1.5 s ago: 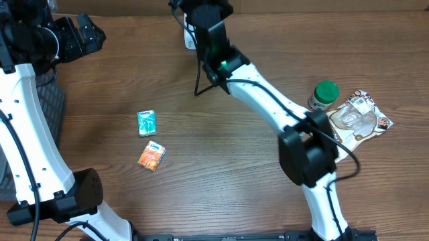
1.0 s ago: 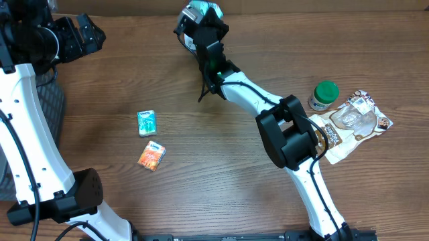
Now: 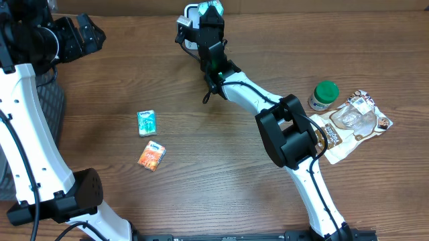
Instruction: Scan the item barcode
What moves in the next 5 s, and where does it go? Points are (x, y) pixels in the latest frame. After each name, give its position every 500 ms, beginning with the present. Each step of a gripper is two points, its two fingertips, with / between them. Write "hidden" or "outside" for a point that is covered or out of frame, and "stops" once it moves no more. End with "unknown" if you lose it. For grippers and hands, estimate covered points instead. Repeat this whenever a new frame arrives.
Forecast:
long teal wipes packet: (210, 9) (208, 9) (206, 9) hidden hidden (321, 93) (345, 124) (345, 126) hidden (345, 126) (345, 126)
robot's right gripper: (212, 9)/(212, 8) (208, 12)/(208, 11) (205, 2)/(205, 1) outside (261, 81)/(261, 81) (344, 98)/(346, 98) (352, 105)/(367, 112) (308, 87)/(324, 93) (196, 95)/(206, 92) (150, 148)/(160, 142) (161, 153)/(169, 146)

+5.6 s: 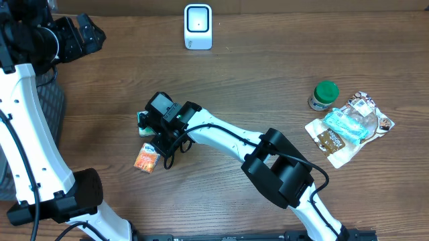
orange tissue pack: (147, 158) (172, 147) hidden hidden (176, 145) (179, 143) (179, 143) (181, 144) (185, 144) (189, 145) (189, 145)
robot's right gripper: (159, 151)/(160, 150) (192, 138)/(192, 138) (180, 132)/(185, 131) (160, 154)/(160, 154) (200, 154)/(202, 154) (201, 135)/(206, 134) (161, 138)/(172, 136) (172, 150)/(184, 148) (182, 148)/(193, 146) (205, 130)/(216, 129) (195, 150)/(202, 150)

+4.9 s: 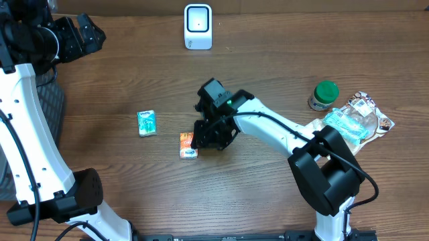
orange tissue pack: (189, 145) (188, 146) (186, 146) (193, 119) (200, 92) (206, 65) (204, 66) (199, 75) (215, 79) (231, 9) hidden
robot's right gripper: (194, 148)/(202, 148) (192, 156)/(199, 155) (192, 157)/(193, 157) (197, 144)/(197, 144) (207, 107)/(207, 107) (209, 86)/(209, 86) (209, 89)/(209, 89) (202, 93)/(202, 93) (214, 109)/(214, 109) (233, 18)/(233, 18) outside

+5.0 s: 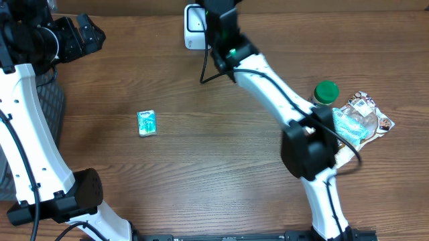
orange tissue pack: hidden (192, 4) (194, 11) (197, 15) hidden (224, 37) hidden hidden hidden hidden (342, 98)
robot's right gripper: outside (204, 6)/(204, 6) (204, 14)/(204, 14) (209, 14)/(209, 14) (210, 20)/(210, 20) (236, 58)/(236, 58) (344, 93)/(344, 93) (340, 121)/(345, 124) (322, 104)/(334, 112) (210, 86)/(224, 86) (158, 114)/(172, 111)

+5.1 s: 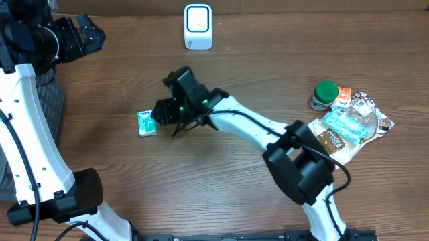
small teal tissue pack: (147, 123) (147, 123) (147, 123) (174, 121) (202, 119) (215, 118) (214, 119) (211, 120) (210, 108) (216, 72) (213, 46)
robot's right gripper: (153, 118)/(168, 115) (150, 129)/(162, 126) (153, 129)/(158, 128) (173, 127)/(173, 127) (217, 116)/(217, 116) (223, 117)/(232, 114) (222, 118)/(230, 114) (220, 122)/(220, 122) (219, 108)/(219, 108) (224, 82)/(224, 82) (224, 54)/(224, 54)

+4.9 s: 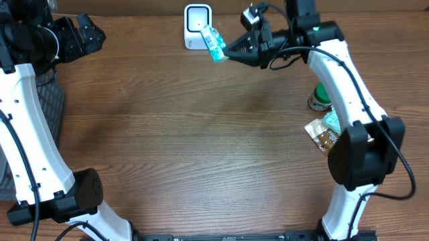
small teal tissue pack: (214, 44) (211, 56) (207, 66) hidden (203, 2) (202, 7) (204, 12) (207, 18) (337, 61) (349, 112) (349, 112)
robot's right gripper: (223, 57)/(223, 57) (220, 63)/(220, 63) (227, 38)/(227, 38) outside (211, 6)/(211, 6) (210, 11)/(210, 11) (206, 17)/(206, 17) (227, 34)/(227, 34) (354, 76)/(354, 76) (345, 106)/(356, 114) (340, 100)/(354, 109)

